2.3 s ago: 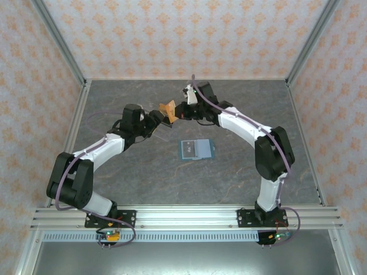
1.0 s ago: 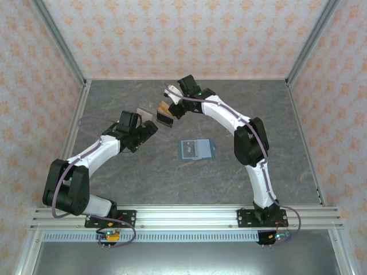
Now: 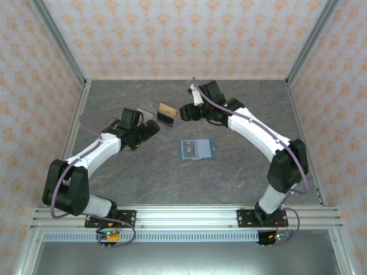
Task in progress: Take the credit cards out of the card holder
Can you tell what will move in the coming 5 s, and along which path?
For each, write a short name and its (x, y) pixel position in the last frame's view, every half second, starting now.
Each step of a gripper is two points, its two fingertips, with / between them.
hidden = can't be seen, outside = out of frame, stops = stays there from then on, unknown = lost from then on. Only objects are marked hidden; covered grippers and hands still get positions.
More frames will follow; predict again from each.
robot's left gripper: (141, 141)/(156, 130) (152, 140)/(169, 131) (167, 147)/(182, 141) (180, 148)/(188, 144) (183, 149)/(188, 146) stops
robot's right gripper: (182, 113)/(192, 111) (191, 137)/(204, 138) (195, 139)/(205, 141) (197, 142)/(207, 144) stops

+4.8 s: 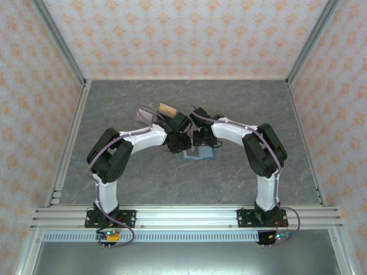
black card: (192, 149) (192, 149) (192, 149) (192, 149) (192, 149) (192, 148) (192, 148) (197, 149) (199, 148) stops
robot's left gripper: (185, 149)/(188, 148) (185, 148)/(189, 147) (186, 150)/(190, 148) (183, 150)/(188, 148) (186, 150)/(190, 149) (187, 150)/(187, 150) (185, 146)/(185, 146) (194, 145)/(200, 142) (197, 144)/(204, 140) (190, 144)/(195, 141) (192, 148)/(196, 146)
robot's right gripper: (198, 143)/(206, 143) (198, 143)/(206, 143) (198, 143)/(206, 143) (199, 143)/(206, 143) (199, 143)/(206, 143) (199, 144)/(207, 144) (205, 133)/(214, 136) (208, 132)/(217, 135) (211, 132)/(218, 134) (204, 145)/(209, 147) (202, 147)/(207, 148)

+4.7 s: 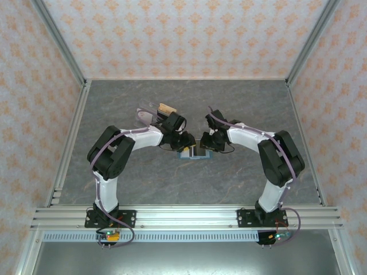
black card: (200, 148) (200, 148) (198, 147) (185, 137) (176, 125) (170, 116) (168, 113) (168, 114) stops
robot's left gripper: (190, 148)/(194, 145) (193, 148)/(196, 146) (194, 147)/(195, 147) (181, 141)/(182, 141) (169, 122)/(169, 122) (166, 114)/(166, 114) (163, 116)/(164, 114) (129, 132)/(142, 119) (119, 138)/(135, 127) (120, 140)/(137, 129) (123, 141)/(139, 130)
robot's right gripper: (203, 147)/(208, 148) (202, 147)/(207, 148) (204, 147)/(208, 148) (204, 143)/(211, 145) (181, 121)/(189, 128) (173, 112)/(177, 120) (173, 114)/(173, 114) (172, 115)/(172, 115) (168, 114)/(168, 114) stops

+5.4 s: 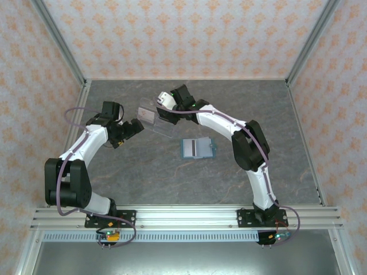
white card with black stripe: (190, 148) (190, 148) (190, 148) (190, 148) (190, 148) (190, 148) (190, 148) (190, 148) (190, 148) (194, 147) (198, 144)
robot's left gripper: (124, 141)/(140, 130) (124, 141)/(141, 130) (125, 141)/(141, 130) (125, 141)/(141, 130) (130, 140)/(147, 130) (155, 145)/(171, 138) (175, 145)/(183, 142) (182, 147)/(184, 146) (183, 147)/(184, 147) (181, 148)/(183, 147) (180, 145)/(185, 143)
robot's right gripper: (167, 113)/(167, 112) (167, 113)/(168, 112) (168, 113)/(169, 112) (167, 116)/(171, 111) (177, 115)/(187, 112) (194, 141)/(199, 142) (195, 142)/(198, 144) (194, 143)/(197, 144) (194, 144)/(196, 144) (199, 143)/(199, 143) (203, 139)/(203, 139)

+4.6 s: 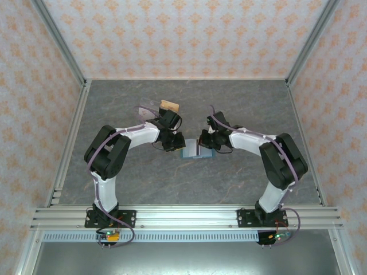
white card with black stripe: (194, 147) (198, 143) (192, 134) (185, 125) (176, 119) (162, 117) (149, 116) stops
robot's left gripper: (181, 148)/(183, 147) (178, 141)/(185, 139) (173, 137)/(183, 128) (177, 123)/(182, 116) (179, 117)/(179, 117) (154, 116)/(154, 116) (140, 111)/(140, 111) (142, 111)/(142, 111) (143, 113)/(143, 113) (144, 114)/(144, 113) (144, 112)/(147, 107)
robot's right gripper: (200, 143)/(200, 143) (203, 137)/(204, 137) (194, 127)/(194, 127) (188, 115)/(188, 115) (187, 115)/(189, 116) (197, 117)/(209, 121) (204, 118)/(219, 122) stops

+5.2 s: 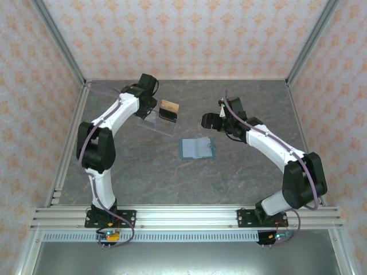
robot's left gripper: (143, 114)/(149, 107) (162, 132)/(170, 128) (177, 146)/(185, 144) (181, 147)/(185, 146) (183, 143)/(187, 142) (185, 147)/(187, 147) (191, 147)/(191, 147) (162, 125)/(172, 122) (100, 137)/(119, 125) (88, 138)/(106, 127) (100, 133)/(120, 127)
robot's right gripper: (204, 121)/(219, 123) (197, 136)/(207, 137) (200, 144)/(209, 146) (201, 145)/(210, 146) (201, 144)/(209, 146) (201, 144)/(209, 146) (201, 144)/(209, 145) (211, 120)/(227, 125) (242, 113)/(263, 119) (256, 120)/(275, 127) (251, 128)/(271, 133)

